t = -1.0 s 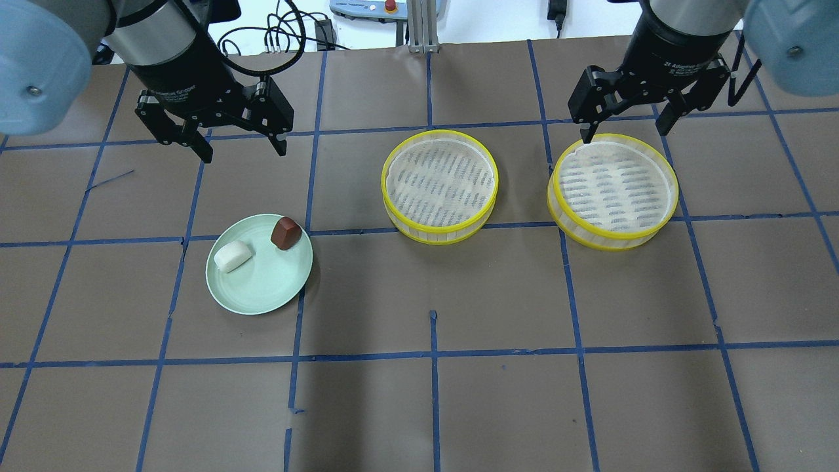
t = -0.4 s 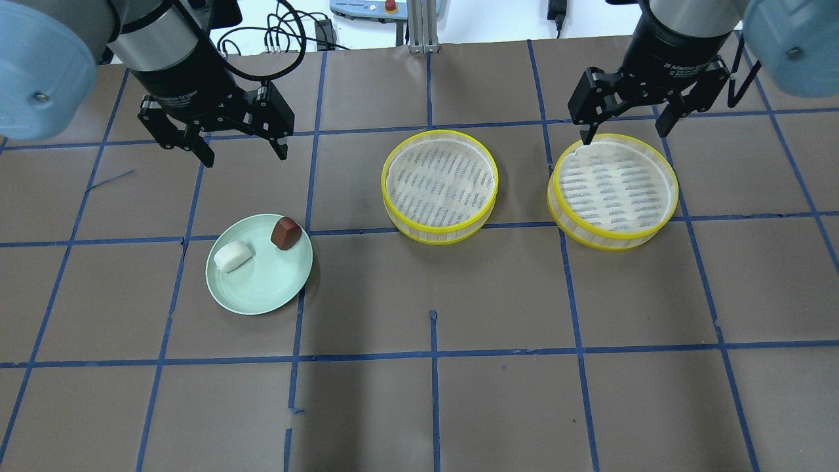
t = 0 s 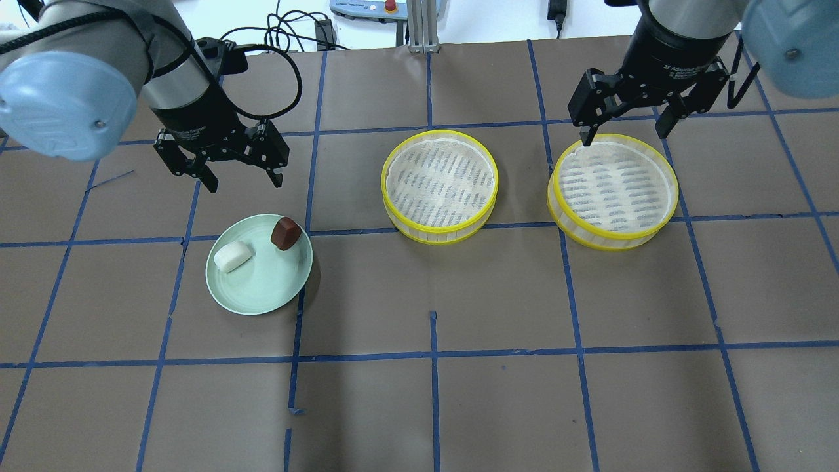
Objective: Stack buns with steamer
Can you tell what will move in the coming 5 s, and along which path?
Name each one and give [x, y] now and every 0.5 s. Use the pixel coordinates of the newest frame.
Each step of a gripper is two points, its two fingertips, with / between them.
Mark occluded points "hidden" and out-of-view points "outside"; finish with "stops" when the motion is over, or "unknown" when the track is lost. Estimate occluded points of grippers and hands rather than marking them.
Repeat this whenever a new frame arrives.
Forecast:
white bun: [232, 257] [232, 257] [232, 257] [233, 258] [263, 236] [344, 190] [404, 169] [434, 166] stops
yellow steamer basket: [612, 191] [612, 191] [612, 191] [612, 191] [612, 191] [612, 191] [612, 191] [612, 191] [612, 191] [612, 191] [582, 171]
robot's left gripper: [220, 188]/[279, 182] [212, 219]/[263, 217] [213, 243]/[258, 248] [228, 258]/[249, 260] [260, 231]/[264, 230] [336, 190]/[339, 186] [404, 167]/[408, 162] [390, 180]/[416, 142] [328, 197]/[370, 179] [267, 221]/[313, 225] [261, 228]/[297, 234]
robot's right gripper: [587, 140]/[656, 133] [587, 140]/[656, 133] [587, 140]/[656, 134] [587, 141]/[656, 134] [595, 133]/[664, 126] [656, 120]/[717, 116] [677, 137]/[729, 133] [669, 161]/[716, 159] [654, 182]/[699, 183] [660, 190]/[681, 191] [676, 172]/[680, 172]

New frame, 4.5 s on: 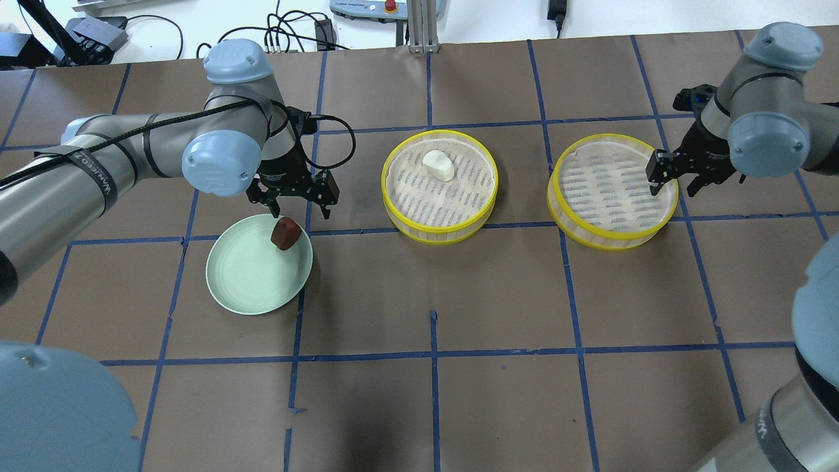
brown bun: [286, 233] [285, 232] [285, 230] [284, 221] [291, 204] [336, 158] [394, 132] [411, 140] stops
yellow steamer basket: [612, 191] [580, 170] [548, 149] [487, 147] [448, 158] [439, 165] stops
robot's left gripper: [267, 221]/[312, 226] [262, 228]/[296, 234] [280, 232]/[288, 233] [282, 220]/[285, 219] [289, 194]/[291, 193] [333, 150]/[334, 148] [385, 126]/[387, 122] [384, 143]/[398, 104] [332, 154]/[366, 110] [234, 168]/[294, 145] [187, 180]/[257, 168]
robot's right gripper: [660, 190]/[681, 191] [677, 171]/[681, 171] [639, 142]/[644, 142] [544, 148]/[549, 149] [501, 170]/[505, 171] [497, 175]/[502, 176] [497, 178]/[503, 179] [500, 160]/[535, 166] [562, 129]/[622, 132] [596, 127]/[670, 121] [598, 131]/[674, 125]

